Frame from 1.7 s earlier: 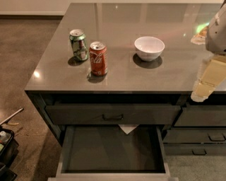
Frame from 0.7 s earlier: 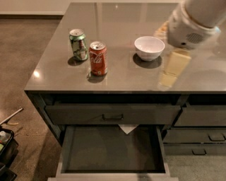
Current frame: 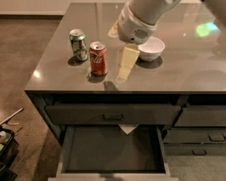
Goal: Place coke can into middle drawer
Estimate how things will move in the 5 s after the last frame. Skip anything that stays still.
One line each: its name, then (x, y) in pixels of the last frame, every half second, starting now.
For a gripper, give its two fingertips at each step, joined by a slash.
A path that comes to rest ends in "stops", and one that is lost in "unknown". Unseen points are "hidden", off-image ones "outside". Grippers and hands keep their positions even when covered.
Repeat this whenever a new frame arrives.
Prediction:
red coke can: (98, 59) (98, 59) (98, 59) (98, 59) (98, 59) (98, 59) (98, 58) (98, 56) (100, 55) (104, 55) (107, 54)
robot gripper: (120, 81)/(109, 35) (122, 82)/(112, 35) (121, 77)/(114, 32) (118, 70)/(114, 29) (112, 66)/(110, 30) (104, 66)/(105, 34) (101, 64)/(102, 39) (99, 60)/(100, 45) (101, 58)/(102, 46) (104, 58)/(106, 46) (107, 58)/(109, 45)

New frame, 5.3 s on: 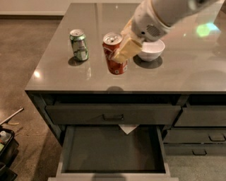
red coke can: (115, 53) (128, 55) (135, 61) (139, 68) (143, 75) (153, 110) (157, 130) (157, 133) (156, 136) (151, 142) (147, 146)
robot gripper: (114, 59)/(117, 43) (124, 65)/(129, 45) (129, 72)/(135, 50) (133, 79)/(139, 57) (136, 85)/(143, 64) (146, 114)/(153, 102) (150, 132)/(157, 122) (150, 135)/(157, 126) (150, 138)/(157, 130) (145, 143)/(152, 137) (142, 147)/(149, 141)

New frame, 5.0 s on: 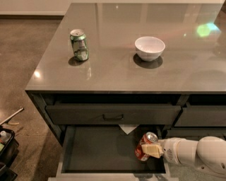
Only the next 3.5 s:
red coke can: (147, 146) (146, 148) (148, 149) (146, 149) (143, 151) stops
robot gripper: (142, 147)/(149, 141) (142, 148)/(149, 143) (144, 148)/(150, 144) (143, 148)/(149, 144) (141, 151)/(146, 147) stops

